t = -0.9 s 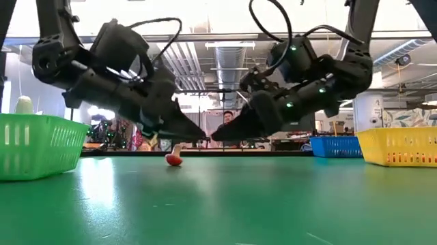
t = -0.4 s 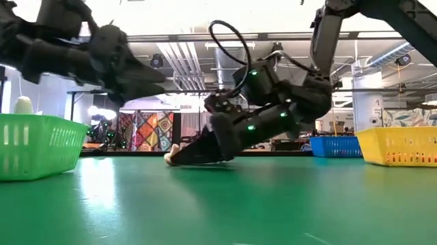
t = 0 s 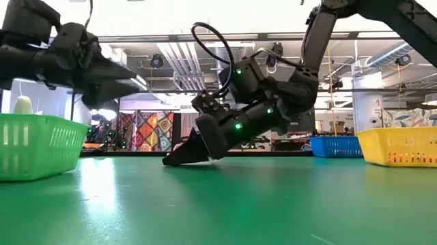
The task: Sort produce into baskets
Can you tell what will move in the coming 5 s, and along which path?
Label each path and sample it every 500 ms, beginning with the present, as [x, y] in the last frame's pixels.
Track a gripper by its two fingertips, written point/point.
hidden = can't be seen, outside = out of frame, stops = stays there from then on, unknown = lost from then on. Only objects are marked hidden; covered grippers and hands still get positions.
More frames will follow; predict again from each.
robot's left gripper: [140, 87]/[137, 74] [130, 75]/[121, 60] [128, 73]/[118, 57] [126, 48]/[112, 34] [115, 54]/[99, 42] [109, 55]/[92, 44] [107, 61]/[91, 51] [108, 67]/[92, 58] stops
robot's right gripper: [172, 170]/[174, 169] [235, 134]/[235, 133] [327, 118]/[330, 116] [326, 135]/[332, 135] [316, 119]/[328, 119] [312, 77]/[310, 84] [344, 67]/[339, 73] [346, 57]/[346, 57] [341, 62]/[340, 62] stops

